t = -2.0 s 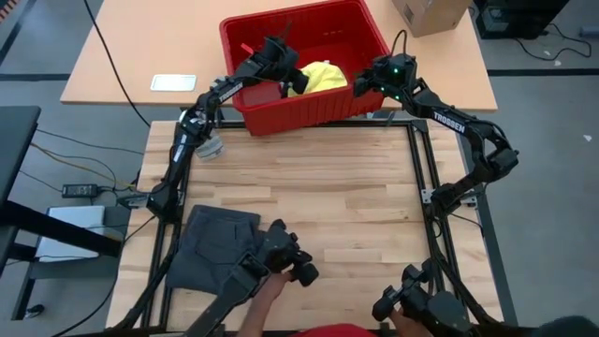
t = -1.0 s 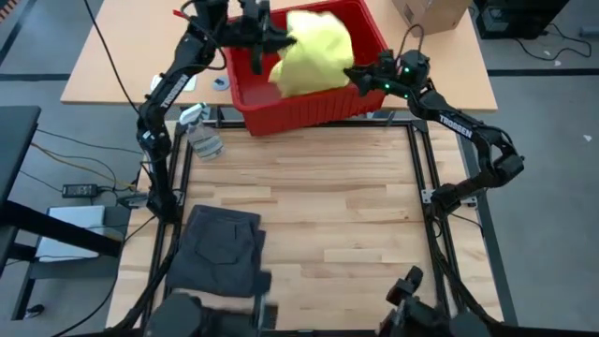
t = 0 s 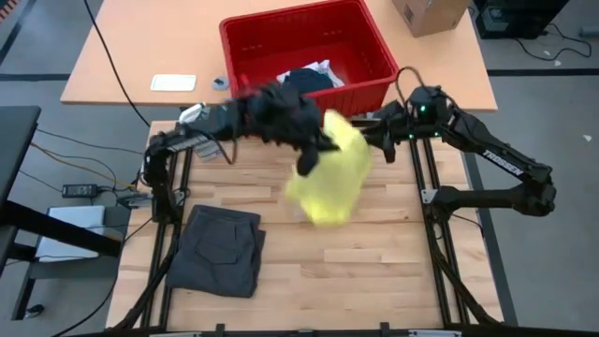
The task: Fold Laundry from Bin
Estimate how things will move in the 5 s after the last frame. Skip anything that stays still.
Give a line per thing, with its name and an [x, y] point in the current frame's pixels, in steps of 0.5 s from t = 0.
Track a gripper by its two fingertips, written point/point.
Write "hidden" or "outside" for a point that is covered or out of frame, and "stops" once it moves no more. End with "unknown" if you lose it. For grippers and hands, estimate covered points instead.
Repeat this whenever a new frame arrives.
yellow t-shirt: [330, 173] [339, 217] [333, 160] [327, 161] [321, 183] [318, 192] [318, 192] [318, 193] [324, 203] [329, 211] [331, 216]
red plastic bin: [309, 62] [309, 62] [309, 62] [309, 61] [309, 61] [303, 52] [299, 47] stops
robot's left gripper: [337, 145]/[337, 145] [341, 175]/[341, 175] [335, 142]/[335, 143] [331, 195]/[337, 200] [306, 145]/[313, 151] [272, 95]/[279, 100] [281, 128]/[284, 134] [305, 169]/[310, 176] [304, 182]/[311, 188] [302, 168]/[308, 175] [301, 181]/[305, 188]
robot's right gripper: [359, 139]/[361, 132] [358, 148]/[360, 141] [358, 145]/[362, 138] [355, 139]/[359, 133] [337, 145]/[342, 140] [328, 99]/[334, 96] [335, 144]/[340, 140] [336, 196]/[337, 191] [348, 223]/[348, 223] [348, 213]/[348, 206] [342, 184]/[347, 178]

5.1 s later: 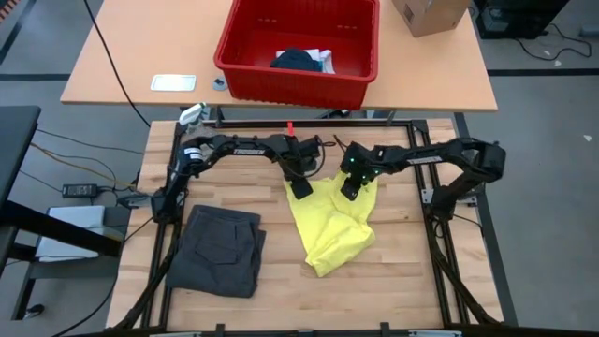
yellow t-shirt: [331, 217] [329, 220] [328, 213] [327, 209] [324, 206] [321, 205] [321, 205] [319, 207] [307, 210] [299, 214] [302, 216]
robot's left gripper: [299, 184]/[301, 189] [288, 186]/[289, 186] [297, 164]/[297, 165] [315, 161]/[315, 161] [303, 139]/[304, 143] [307, 147]/[315, 150] [321, 168]/[330, 168] [314, 187]/[315, 187] [267, 207]/[267, 207] [293, 192]/[297, 194] [320, 193]/[321, 194]
robot's right gripper: [344, 188]/[347, 183] [370, 202]/[370, 202] [356, 199]/[361, 193] [331, 178]/[333, 170] [318, 193]/[319, 191] [326, 159]/[329, 156] [355, 162]/[361, 158] [350, 176]/[355, 172] [338, 187]/[341, 181] [334, 200]/[337, 195] [340, 220]/[341, 216]

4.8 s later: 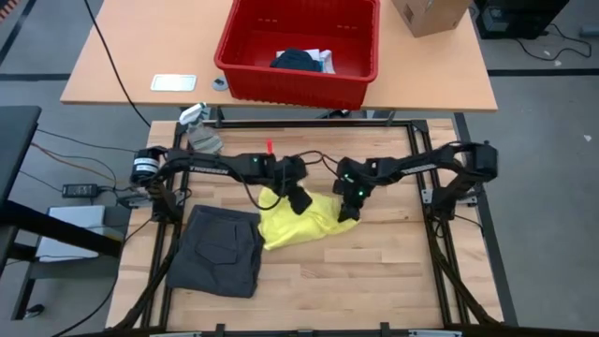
robot's left gripper: [304, 195]/[306, 198] [321, 188]/[321, 188] [302, 181]/[302, 181] [300, 187]/[303, 189] [316, 197]/[318, 199] [308, 203]/[308, 203] [296, 214]/[296, 215] [302, 199]/[305, 200] [311, 202]/[311, 202] [301, 199]/[301, 199] [301, 188]/[308, 190]
robot's right gripper: [338, 221]/[339, 217] [341, 193]/[343, 189] [344, 188]/[347, 184] [339, 205]/[342, 201] [327, 193]/[329, 190] [341, 201]/[344, 198] [340, 204]/[343, 201] [333, 192]/[336, 190] [333, 190]/[336, 187] [335, 197]/[337, 194] [339, 197]/[341, 194]

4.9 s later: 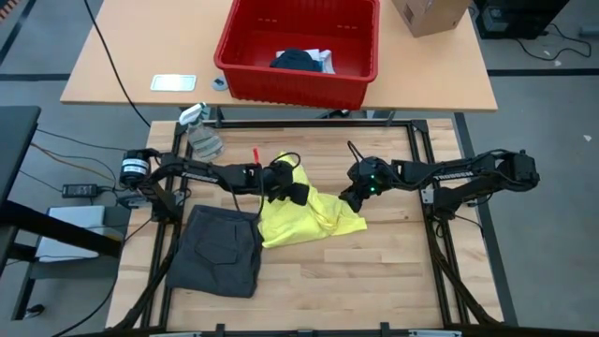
yellow t-shirt: [303, 211] [303, 211] [312, 209] [324, 208] [321, 209] [320, 208] [320, 196] [327, 193] [336, 194] [345, 195] [365, 198]
robot's left gripper: [300, 191]/[306, 193] [309, 186]/[315, 187] [319, 187]/[319, 187] [316, 206]/[316, 206] [303, 197]/[303, 197] [303, 192]/[303, 192] [295, 168]/[295, 168] [276, 146]/[276, 146] [244, 160]/[244, 160] [209, 166]/[208, 168] [232, 196]/[231, 197]
robot's right gripper: [339, 198]/[341, 194] [341, 194]/[344, 191] [343, 185]/[346, 183] [347, 175]/[351, 173] [345, 201]/[349, 197] [332, 209]/[337, 202] [354, 185]/[354, 185] [399, 108]/[400, 107] [453, 107]/[453, 106] [490, 107]/[490, 107] [534, 132]/[533, 131]

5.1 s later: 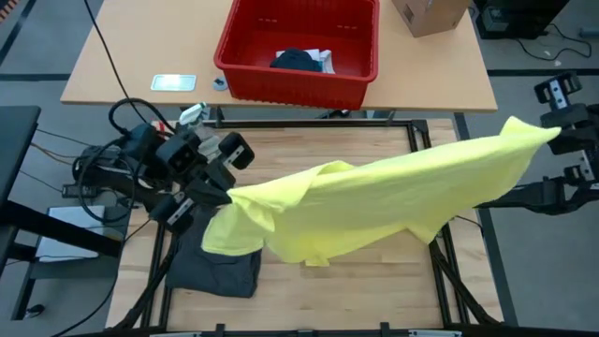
yellow t-shirt: [370, 199] [351, 194] [314, 186] [307, 190] [306, 190] [306, 190] [306, 190] [307, 193] [313, 205] [313, 209] [318, 216]
robot's left gripper: [231, 197]/[230, 198] [276, 148]/[277, 148] [233, 134]/[234, 135] [229, 145]/[230, 145] [235, 160]/[241, 163] [299, 215]/[303, 225] [305, 258]/[306, 268] [303, 271]/[303, 275] [309, 287]/[309, 288] [302, 283]/[302, 287] [312, 237]/[314, 241]
robot's right gripper: [540, 128]/[539, 127] [410, 104]/[410, 103] [344, 96]/[345, 94] [331, 134]/[337, 129] [329, 179]/[334, 174] [347, 211]/[350, 205] [353, 224]/[355, 220] [359, 237]/[361, 234] [391, 252]/[392, 251] [379, 229]/[379, 228] [400, 265]/[400, 264]

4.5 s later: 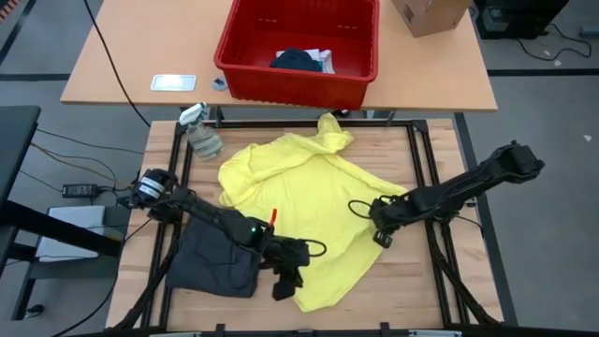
yellow t-shirt: [313, 209] [318, 216] [324, 223] [330, 209] [336, 194] [341, 199] [347, 207] [353, 215] stops
folded dark grey pants: [217, 251] [217, 251] [217, 251] [217, 251] [217, 251] [219, 256] [222, 264] [224, 273] stops
robot's left gripper: [302, 283]/[302, 287] [312, 237]/[314, 241] [303, 186]/[306, 188] [267, 194]/[271, 196] [269, 193]/[272, 196] [262, 201]/[264, 203] [295, 252]/[295, 252] [302, 209]/[302, 209] [299, 203]/[299, 203] [291, 215]/[291, 217] [315, 186]/[316, 191]
robot's right gripper: [379, 229]/[379, 228] [400, 265]/[400, 264] [373, 214]/[373, 214] [366, 200]/[366, 199] [364, 165]/[364, 164] [358, 221]/[358, 220] [393, 265]/[394, 265] [366, 224]/[367, 224] [368, 216]/[368, 216] [369, 221]/[369, 221] [366, 209]/[366, 209]

